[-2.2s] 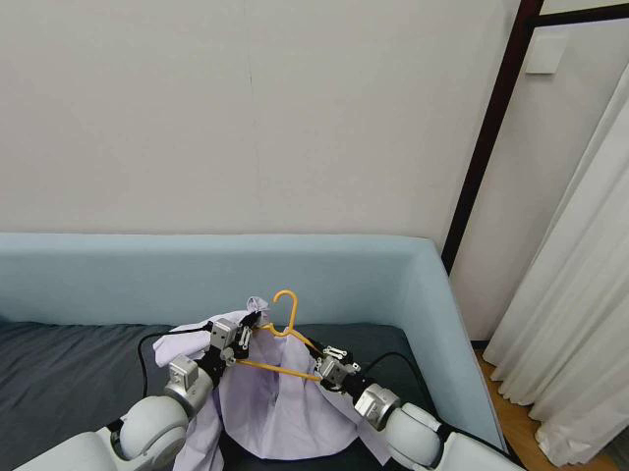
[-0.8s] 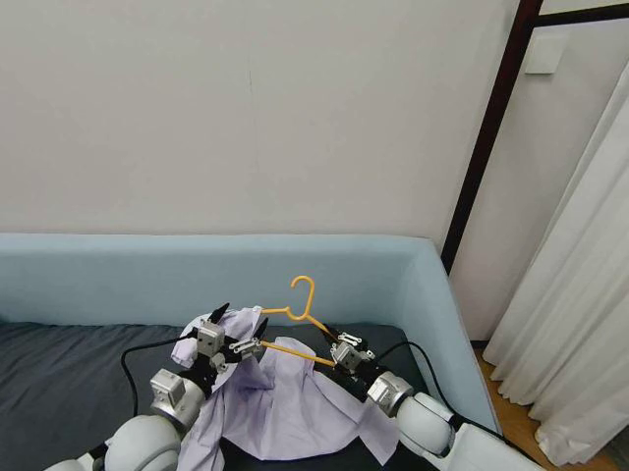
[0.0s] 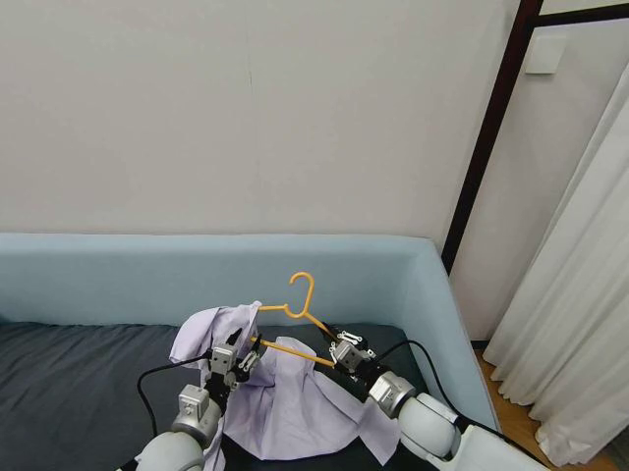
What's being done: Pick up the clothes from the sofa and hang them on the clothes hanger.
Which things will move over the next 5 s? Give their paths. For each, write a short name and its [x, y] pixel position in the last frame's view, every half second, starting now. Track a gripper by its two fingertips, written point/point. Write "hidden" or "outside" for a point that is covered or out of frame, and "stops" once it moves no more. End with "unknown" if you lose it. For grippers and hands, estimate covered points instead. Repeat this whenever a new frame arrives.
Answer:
lavender shirt: [273, 392] [273, 394] [272, 394] [272, 381] [277, 371] [288, 365] [295, 364] [293, 368] [294, 369] [294, 370] [291, 378]
orange clothes hanger: [286, 327] [284, 330] [280, 335] [277, 327] [290, 308] [315, 288] [332, 282] [326, 285] [327, 286] [327, 285] [318, 295]
robot's left gripper: [241, 332]/[258, 336] [252, 334]/[252, 334] [259, 331]/[260, 331] [287, 352]/[287, 352] [266, 369]/[267, 369] [235, 339]/[254, 347] [234, 271]/[258, 304] [245, 255]/[256, 285] [280, 266]/[288, 294] [291, 277]/[297, 295] [286, 297]/[287, 301]
robot's right gripper: [323, 326]/[322, 328] [322, 330]/[320, 331] [314, 337]/[313, 338] [307, 330]/[306, 331] [323, 311]/[322, 312] [349, 283]/[347, 284] [354, 274]/[353, 275] [353, 279]/[352, 280] [358, 280]/[357, 282] [358, 277]/[357, 278] [347, 288]/[346, 290]

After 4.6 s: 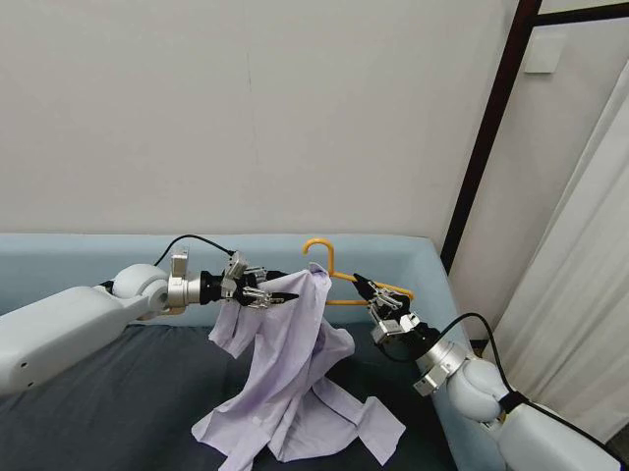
lavender shirt: [294, 370] [291, 379] [287, 382] [276, 379] [269, 388] [262, 387] [258, 388] [255, 388] [258, 387] stops
orange clothes hanger: [327, 285] [317, 297] [305, 299] [280, 294] [262, 314] [255, 315] [251, 321] [246, 322] [239, 327] [232, 332] [226, 338]
robot's left gripper: [289, 279]/[294, 295] [285, 301]/[286, 303] [274, 303]/[275, 305] [248, 295]/[249, 297] [233, 322]/[234, 325] [226, 323]/[227, 325] [222, 328]/[222, 330] [216, 329]/[217, 332] [214, 332]/[215, 335] [206, 331]/[207, 333] [194, 344]/[195, 346]
robot's right gripper: [356, 279]/[356, 280] [346, 290]/[345, 291] [347, 288]/[340, 298] [372, 337]/[351, 364] [340, 360]/[321, 388] [335, 360]/[318, 386] [328, 361]/[312, 388] [323, 362]/[309, 384] [320, 368]/[316, 375] [318, 370]/[318, 370] [336, 325]/[336, 325]

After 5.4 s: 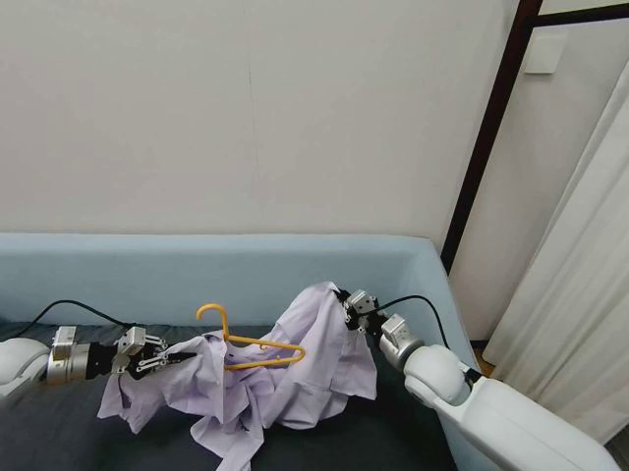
lavender shirt: [255, 379] [259, 360] [281, 354] [286, 320] [292, 290] [302, 279] [312, 267] [321, 269] [329, 279] [337, 289] [342, 292]
orange clothes hanger: [224, 348] [222, 328] [247, 336] [258, 258] [270, 195] [284, 187] [297, 179] [313, 188] [331, 209] [348, 230] [353, 236]
robot's left gripper: [192, 350]/[193, 353] [192, 333]/[192, 335] [218, 336]/[219, 339] [241, 255]/[242, 257] [247, 191]/[248, 193] [262, 175]/[263, 177] [268, 186]/[270, 188] [281, 198]/[282, 201] [307, 231]/[308, 234] [315, 240]/[316, 242] [317, 244]/[318, 247]
robot's right gripper: [336, 289]/[336, 289] [357, 273]/[357, 273] [345, 247]/[345, 248] [328, 281]/[328, 281] [331, 316]/[331, 316] [336, 349]/[335, 350] [345, 336]/[336, 346] [391, 278]/[354, 300] [432, 245]/[386, 261] [427, 243]/[393, 257] [410, 251]/[401, 255]

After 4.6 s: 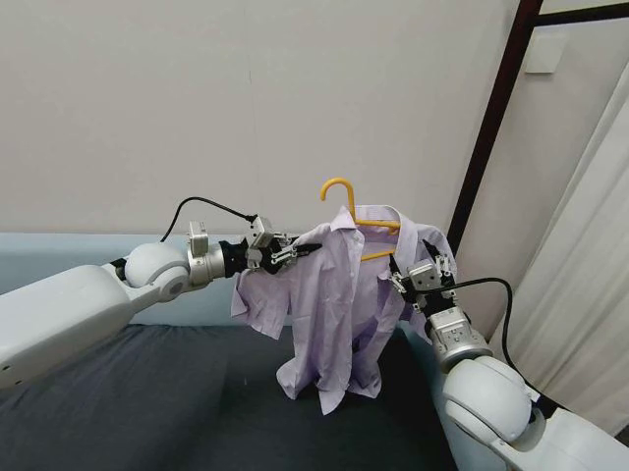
lavender shirt: [339, 291] [343, 292] [348, 292] [352, 292] [346, 289] [339, 302] [352, 318] [372, 327] [380, 333] [381, 334] [375, 328]
orange clothes hanger: [352, 235] [353, 236] [354, 238] [356, 239] [344, 228] [334, 247] [346, 269] [364, 280] [370, 285] [370, 284] [368, 272]
robot's left gripper: [316, 243]/[317, 245] [317, 244]/[318, 247] [314, 248]/[316, 250] [319, 245]/[320, 248] [311, 237]/[312, 240] [292, 247]/[292, 250] [311, 266]/[312, 269] [327, 276]/[328, 280] [332, 279]/[333, 283] [330, 277]/[331, 280] [312, 249]/[318, 273]
robot's right gripper: [422, 244]/[393, 256] [407, 252]/[403, 254] [393, 249]/[393, 249] [374, 262]/[374, 262] [381, 266]/[366, 276] [418, 242]/[383, 275] [433, 258]/[412, 299] [437, 277]/[423, 306] [432, 290]/[429, 298] [428, 292]/[427, 294] [423, 289]/[422, 291]

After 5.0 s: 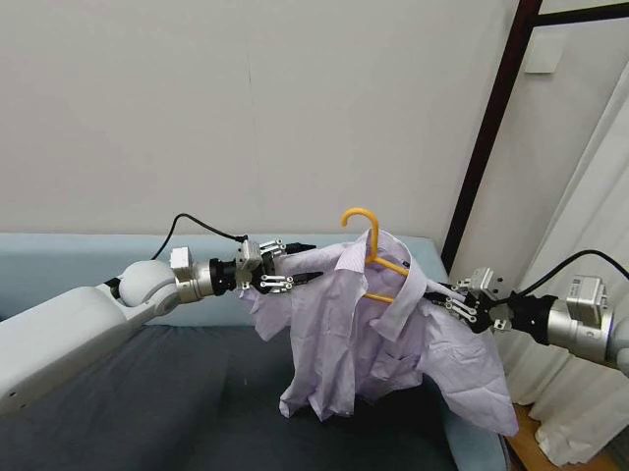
lavender shirt: [375, 328] [371, 317] [365, 315] [361, 318] [358, 322] [360, 326] [361, 329] [374, 326] [388, 324] [392, 328] [395, 332]
orange clothes hanger: [368, 272] [370, 256] [364, 250] [356, 254] [353, 257] [360, 258] [363, 260] [371, 252] [379, 244] [379, 249] [379, 253]
robot's left gripper: [312, 249]/[318, 273] [255, 218]/[275, 255] [204, 244]/[231, 262] [224, 259]/[238, 267] [235, 265]/[236, 265] [220, 256]/[220, 256] [204, 248]/[205, 248] [189, 231]/[205, 239] [268, 231]/[304, 251] [308, 247]/[342, 272] [323, 250]/[343, 263]
robot's right gripper: [423, 289]/[422, 291] [422, 280]/[420, 282] [413, 278]/[411, 280] [415, 277]/[414, 279] [403, 285]/[402, 287] [414, 284]/[413, 286] [416, 282]/[415, 284] [438, 269]/[436, 270] [436, 275]/[435, 277] [436, 283]/[434, 284] [435, 285]/[433, 287]

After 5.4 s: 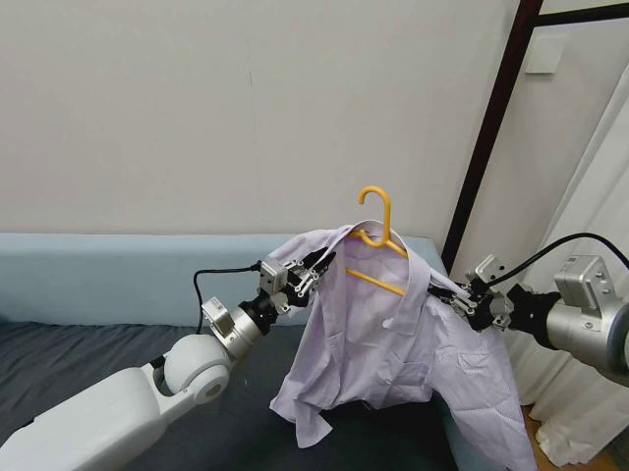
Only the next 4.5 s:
lavender shirt: [393, 335] [396, 327] [400, 321] [404, 324] [401, 312] [455, 303] [482, 294] [490, 290] [507, 297] [491, 287]
orange clothes hanger: [377, 256] [377, 254] [380, 245] [381, 243] [389, 229] [457, 199] [494, 194] [520, 189] [562, 196] [541, 183]
robot's left gripper: [326, 251]/[330, 254] [330, 204]/[330, 204] [342, 216]/[342, 216] [337, 238]/[337, 238] [323, 251]/[332, 257] [239, 262]/[271, 270] [207, 342]/[248, 345] [181, 381]/[223, 381] stops
robot's right gripper: [434, 287]/[433, 289] [432, 287]/[431, 289] [436, 279]/[434, 281] [437, 278]/[436, 280] [446, 263]/[444, 264] [511, 237]/[508, 237] [531, 238]/[529, 238] [539, 243]/[536, 243] [595, 234]/[592, 233] [565, 209]/[563, 210]

